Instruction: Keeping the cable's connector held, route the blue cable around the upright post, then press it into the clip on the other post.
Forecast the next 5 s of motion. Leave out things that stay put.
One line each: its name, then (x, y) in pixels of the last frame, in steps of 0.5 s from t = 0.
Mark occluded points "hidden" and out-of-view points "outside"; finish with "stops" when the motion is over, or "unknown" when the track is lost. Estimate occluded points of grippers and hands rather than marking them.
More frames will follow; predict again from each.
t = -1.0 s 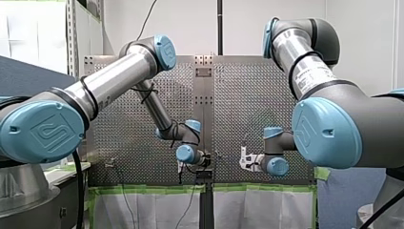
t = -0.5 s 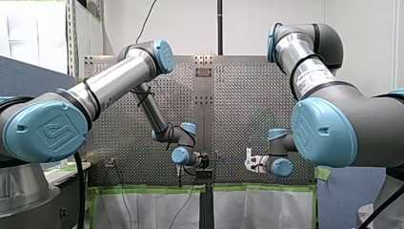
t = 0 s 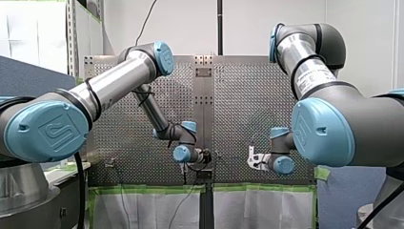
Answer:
thin blue cable: (183, 201) (182, 201) (183, 202) (184, 202) (190, 204) (194, 205) stops
robot's left gripper: (211, 157) (212, 155) (209, 159) (208, 157) (208, 166) (212, 167) (212, 157) (215, 159) (216, 159) (216, 157) (211, 148)
robot's right gripper: (263, 159) (265, 155) (266, 152) (267, 153) (270, 154) stops

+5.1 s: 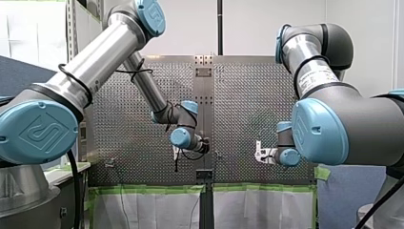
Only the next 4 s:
robot's left gripper: (208, 147) (199, 143) (194, 139) (189, 135) (182, 132) stops

